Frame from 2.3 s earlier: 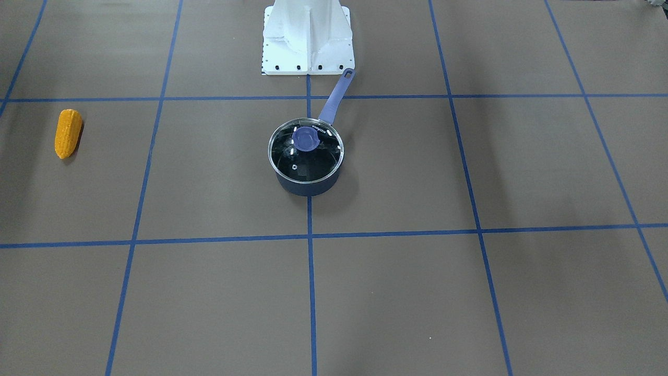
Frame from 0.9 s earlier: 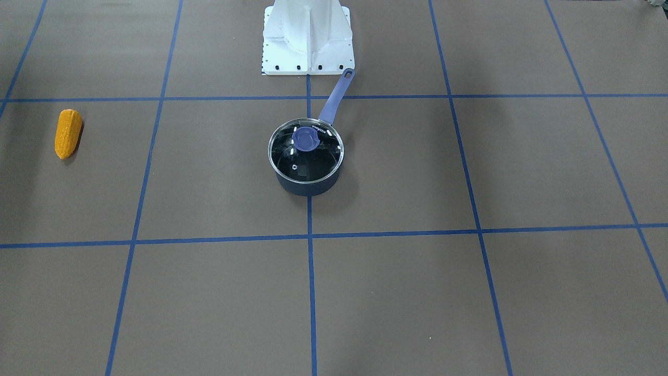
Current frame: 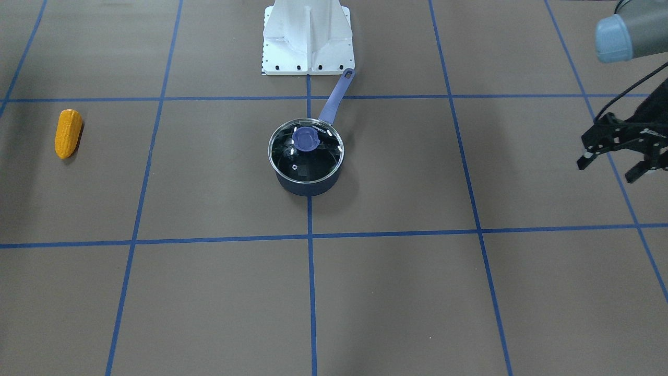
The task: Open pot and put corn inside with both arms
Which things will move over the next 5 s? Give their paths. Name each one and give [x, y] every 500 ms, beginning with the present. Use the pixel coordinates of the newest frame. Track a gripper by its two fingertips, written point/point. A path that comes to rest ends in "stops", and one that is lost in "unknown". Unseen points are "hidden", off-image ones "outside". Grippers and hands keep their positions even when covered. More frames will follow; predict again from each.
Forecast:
glass lid with blue knob: [306, 149] [306, 149] [306, 149] [306, 149] [309, 148] [321, 144] [333, 140] [394, 149] [480, 161] [526, 164] [541, 169]
robot's left gripper: [627, 180]/[582, 168] [468, 179]/[427, 172] [365, 142]/[325, 143] [321, 132]/[281, 136] [322, 137]/[284, 142] [320, 140]/[287, 144] [325, 133]/[299, 134] [409, 135]/[381, 132] [512, 159]/[484, 151] [552, 156]/[528, 146] [557, 167]/[535, 157]

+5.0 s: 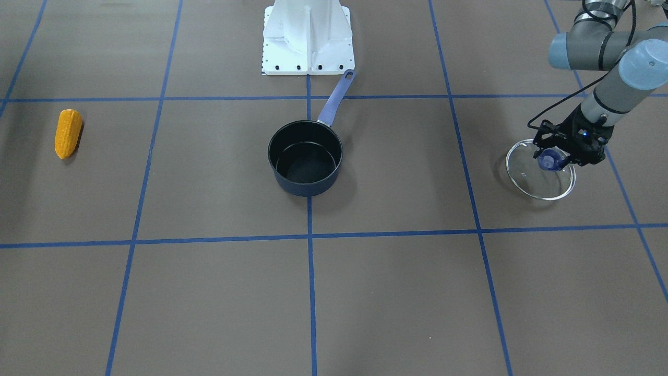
yellow corn cob: [68, 134] [68, 134] [68, 134] [68, 134] [68, 134] [68, 134] [68, 134] [68, 134] [71, 133] [83, 133] [143, 141]
robot's left gripper: [557, 167]/[535, 157] [558, 170]/[536, 160] [567, 172]/[534, 156] [645, 173]/[604, 156] outside outside outside outside outside outside outside
robot's right gripper: outside outside outside outside outside [42, 164]/[2, 167] [60, 156]/[22, 159] [80, 150]/[43, 154] [77, 148]/[59, 150] [89, 143]/[74, 146] [128, 163]/[113, 165]

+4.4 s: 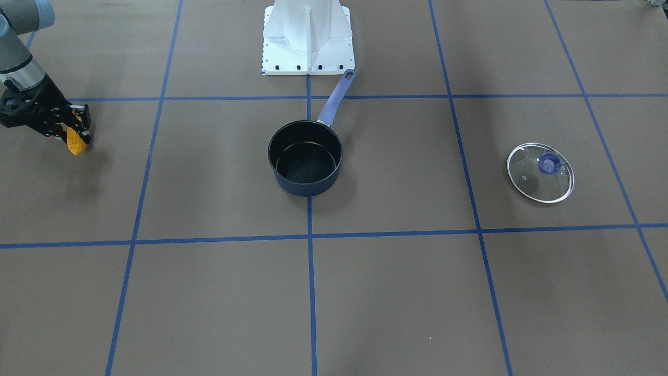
yellow corn cob: [76, 133] [137, 140] [197, 147] [258, 154] [308, 158] [309, 160] stops
robot's right gripper: [88, 144]/[73, 146] [120, 159]/[105, 162] [207, 171]/[190, 172] [294, 164]/[277, 164] [317, 168]/[299, 167] [312, 181]/[271, 180] [191, 233]/[140, 236] [27, 243]/outside outside outside outside

